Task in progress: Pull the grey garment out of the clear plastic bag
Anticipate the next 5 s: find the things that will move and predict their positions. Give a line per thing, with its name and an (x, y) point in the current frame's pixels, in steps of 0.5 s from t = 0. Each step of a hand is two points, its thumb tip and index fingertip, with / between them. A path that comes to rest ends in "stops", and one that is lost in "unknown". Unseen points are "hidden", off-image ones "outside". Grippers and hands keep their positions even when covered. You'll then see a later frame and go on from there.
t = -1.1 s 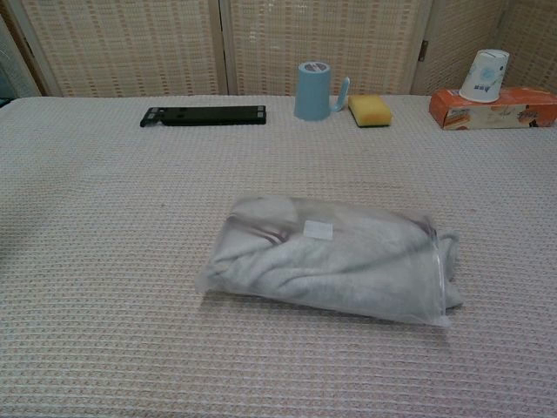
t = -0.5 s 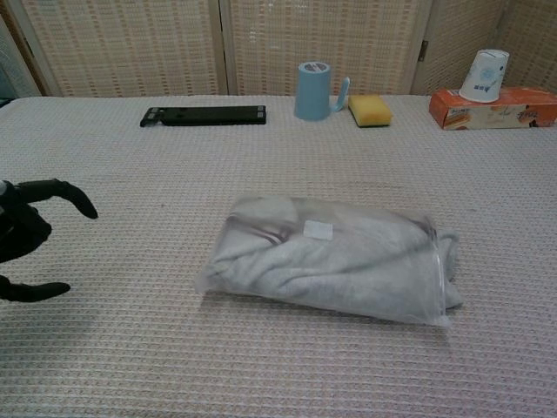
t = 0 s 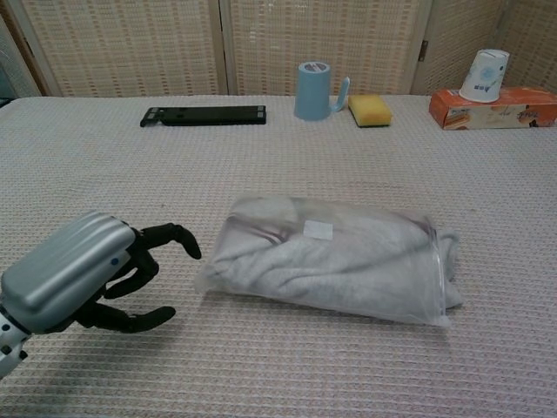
clear plastic bag: (329, 259) (329, 259) (328, 260) (327, 261) (334, 262) (333, 261) (331, 259) (326, 255) (259, 222) (193, 218) (197, 222)
grey garment: (336, 259) (336, 259) (335, 260) (334, 261) (338, 261) (337, 260) (336, 259) (335, 255) (396, 222) (426, 226) (419, 235)
left robot hand: (175, 311)/(199, 258) (200, 294)/(219, 257) (212, 295)/(224, 268) (220, 292)/(219, 282) (228, 297)/(226, 287) (226, 293)/(224, 282) (223, 284)/(221, 275) (216, 271)/(214, 262) (147, 221)/(145, 215) (79, 218)/(78, 212) (98, 236)/(124, 144)
right robot hand: outside outside outside outside (526, 234)/(498, 182) (459, 253)/(444, 222) (439, 259)/(429, 226) (449, 244)/(446, 229) (545, 191)/(541, 175) outside outside

